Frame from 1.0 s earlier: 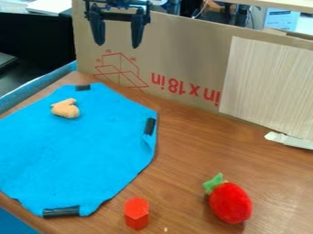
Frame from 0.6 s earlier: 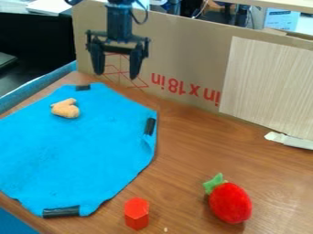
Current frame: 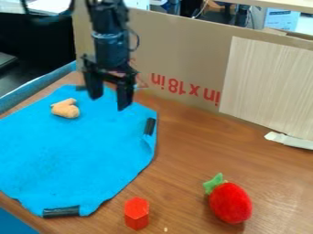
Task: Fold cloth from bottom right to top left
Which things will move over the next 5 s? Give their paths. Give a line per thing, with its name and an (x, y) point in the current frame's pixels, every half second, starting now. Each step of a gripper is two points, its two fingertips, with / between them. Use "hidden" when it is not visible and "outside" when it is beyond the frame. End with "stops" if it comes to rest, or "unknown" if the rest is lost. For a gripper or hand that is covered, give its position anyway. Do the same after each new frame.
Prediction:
blue cloth: (69, 147) (69, 147) (69, 147) (69, 147) (69, 147) (69, 146) (69, 143) (72, 135) (74, 127) (75, 118) (75, 116)
black robot gripper: (95, 99)/(121, 110) (83, 123)/(97, 142) (67, 159)/(66, 184) (67, 195)/(66, 221) (67, 209)/(67, 231) (75, 208)/(78, 216) (70, 185)/(73, 190) (66, 133)/(70, 137) (77, 109)/(80, 112) (82, 92)/(86, 95) (79, 89)/(87, 95)

